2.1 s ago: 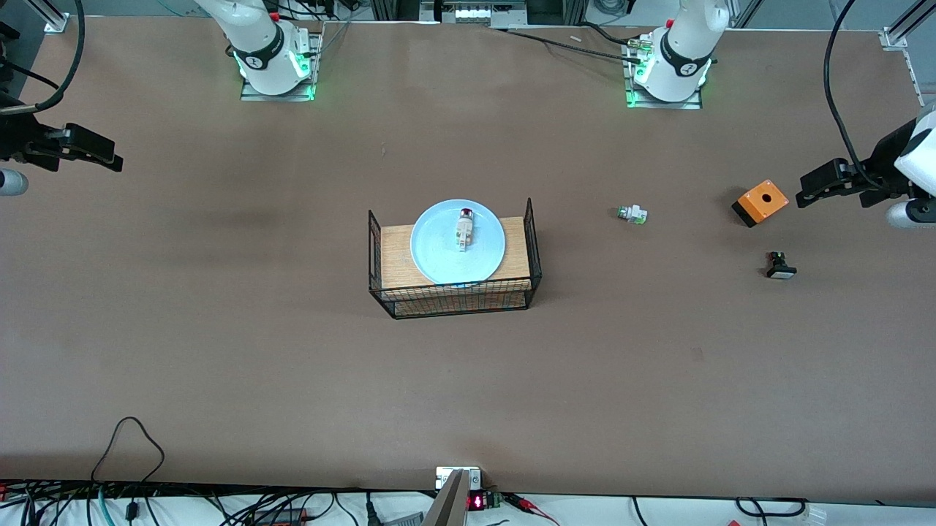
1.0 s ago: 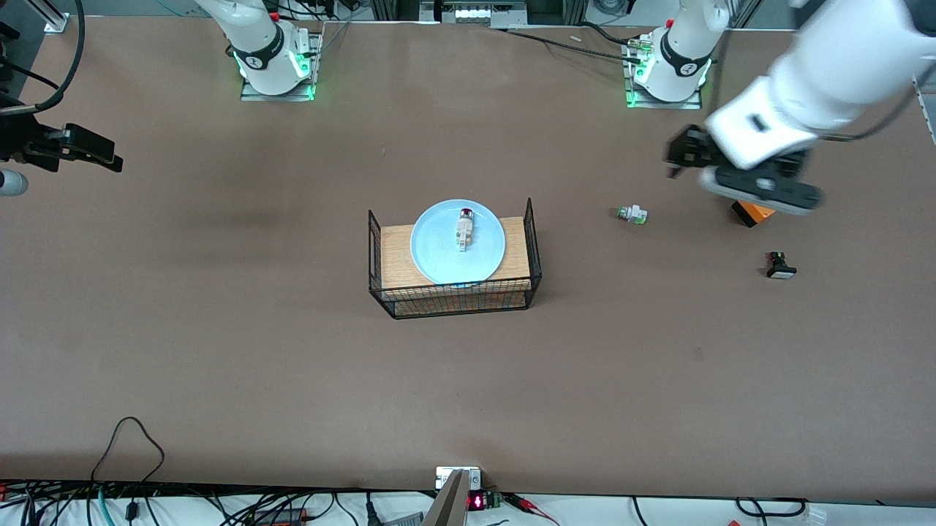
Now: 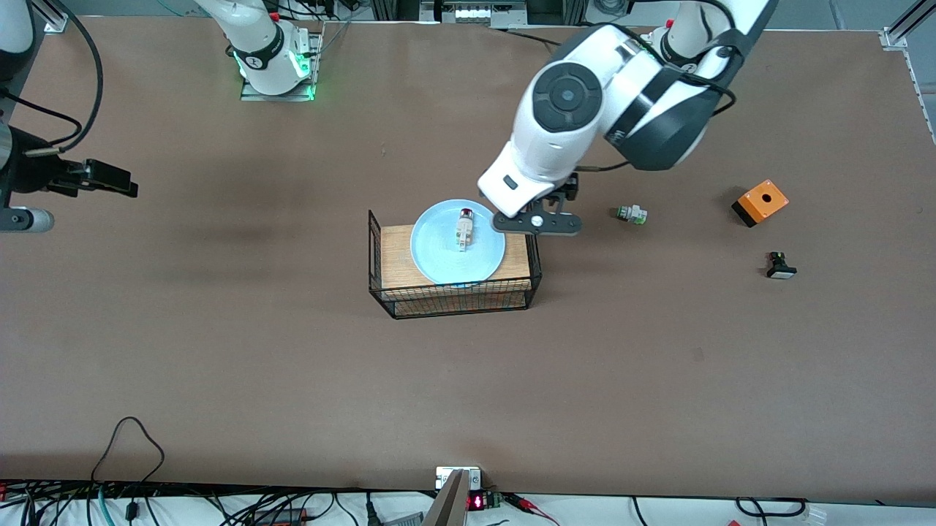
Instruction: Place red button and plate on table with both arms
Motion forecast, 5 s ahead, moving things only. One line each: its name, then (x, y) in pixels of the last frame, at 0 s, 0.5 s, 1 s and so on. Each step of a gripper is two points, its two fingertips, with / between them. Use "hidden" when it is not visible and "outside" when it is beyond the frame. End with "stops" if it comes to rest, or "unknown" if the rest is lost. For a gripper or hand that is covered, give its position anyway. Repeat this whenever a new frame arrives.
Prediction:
robot's left gripper: (497, 199)/(547, 201) (463, 226)/(511, 227) (451, 226)/(496, 229) (443, 221)/(487, 225) (440, 226)/(483, 232) (442, 229)/(483, 234) (452, 232)/(471, 235) (452, 234)/(468, 236) (465, 227)/(483, 228) (561, 232)/(581, 232) (697, 256)/(717, 256)
robot's right gripper: (78, 191)/(133, 192) (83, 194)/(138, 195) (113, 192)/(163, 196) (139, 189)/(189, 196) (145, 197)/(193, 203) (153, 198)/(202, 203) (161, 196)/(210, 203) (192, 186)/(240, 202) (204, 179)/(247, 204) (265, 180)/(303, 211) (318, 203)/(356, 231)

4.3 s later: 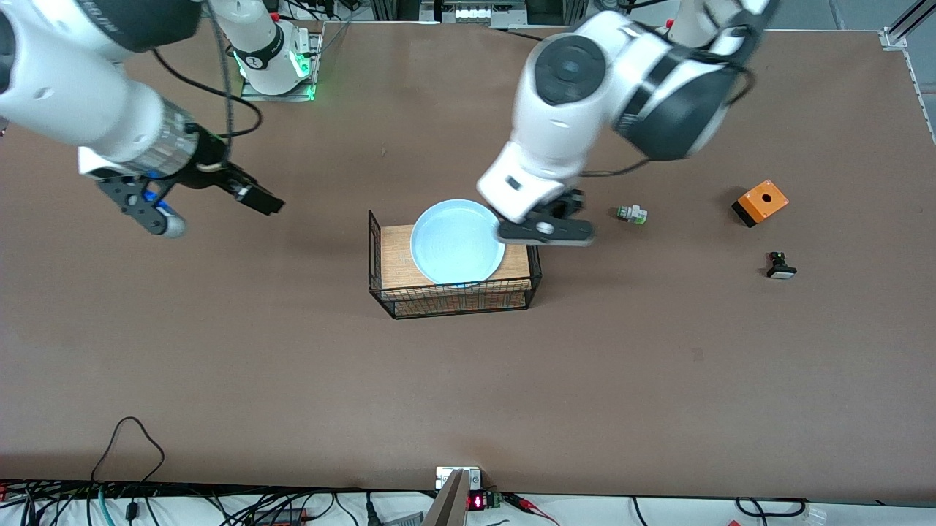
red button with white body: hidden hidden (785, 256) (784, 254) (761, 245) (728, 234) (705, 245) (700, 248) stops
robot's left gripper: (518, 225)/(537, 225) (660, 256)/(680, 256) (760, 255)/(780, 255) (771, 250)/(791, 251) (746, 243)/(764, 243) (719, 231)/(734, 231) (698, 246)/(711, 246) (688, 255)/(702, 255) (680, 255)/(706, 256) (703, 259)/(746, 260) (748, 272)/(799, 272)
robot's right gripper: (239, 176)/(277, 207) (312, 192)/(350, 220) (337, 216)/(374, 243) (383, 211)/(418, 239) (403, 212)/(437, 240) (413, 217)/(445, 242) (417, 218)/(446, 238) (415, 215)/(442, 235) (407, 211)/(433, 230) (413, 211)/(421, 218) (424, 206)/(426, 208)

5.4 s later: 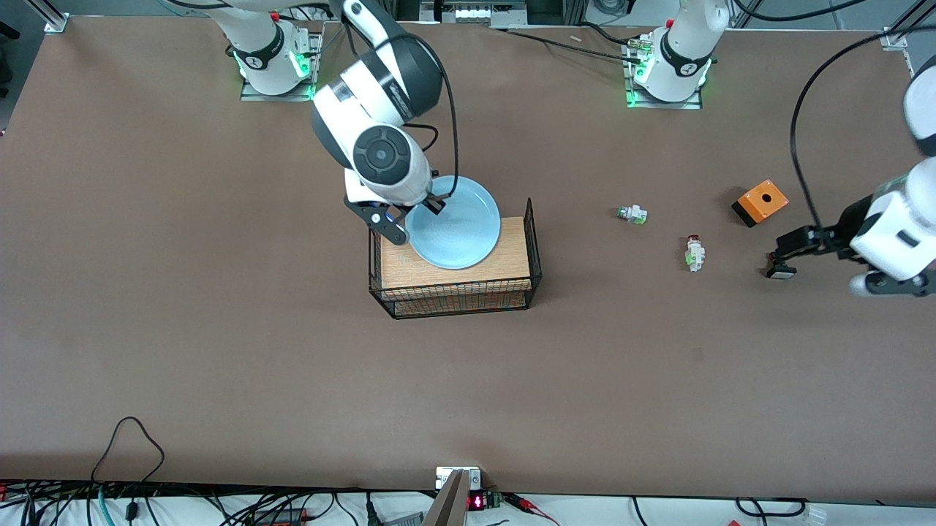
light blue plate: (453, 222) (445, 198) (419, 171) (332, 157) (251, 152) (197, 189) (203, 240) (218, 270) (226, 283) (234, 291) (239, 294)
robot's left gripper: (779, 256)/(835, 254) (796, 234)/(855, 232) (799, 226)/(859, 224) (804, 211)/(867, 210) (799, 207)/(862, 207) (796, 205)/(857, 205) (795, 203)/(856, 203) (796, 203)/(857, 203) (797, 204)/(858, 203) (799, 209)/(860, 208) (797, 218)/(859, 217)
robot's right gripper: (418, 194)/(420, 195) (413, 167)/(414, 168) (392, 131)/(394, 132) (318, 104)/(320, 105) (184, 132)/(186, 132) (145, 181)/(147, 181) (159, 241)/(160, 240) (178, 273)/(179, 273) (187, 287)/(188, 287) (199, 300)/(200, 300) (205, 309)/(217, 305)

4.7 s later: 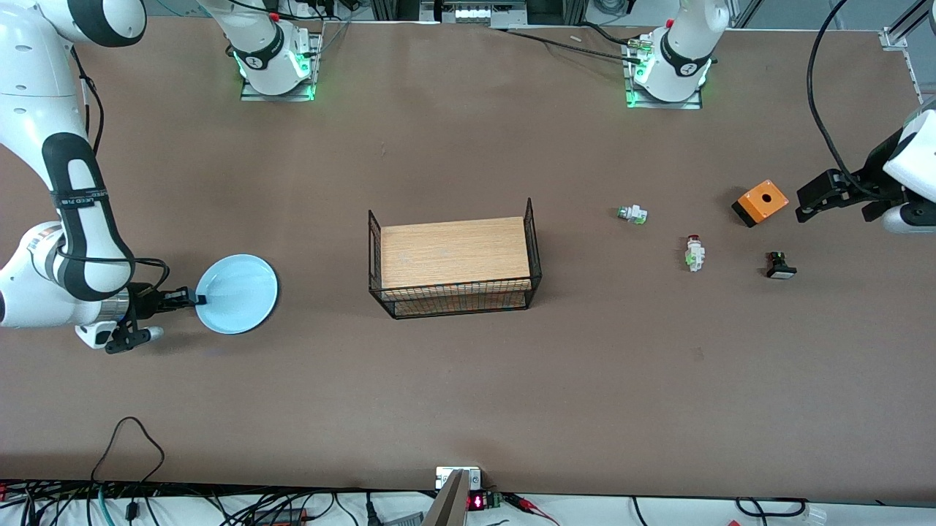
robot's right gripper: (199, 301)/(202, 300) (199, 312)/(217, 305) (130, 317)/(158, 302) (112, 327)/(158, 302) (121, 309)/(174, 281) (114, 246)/(172, 231) (96, 202)/(155, 189) (95, 183)/(153, 172) (64, 176)/(124, 171) (96, 165)/(155, 169) (94, 161)/(153, 166)

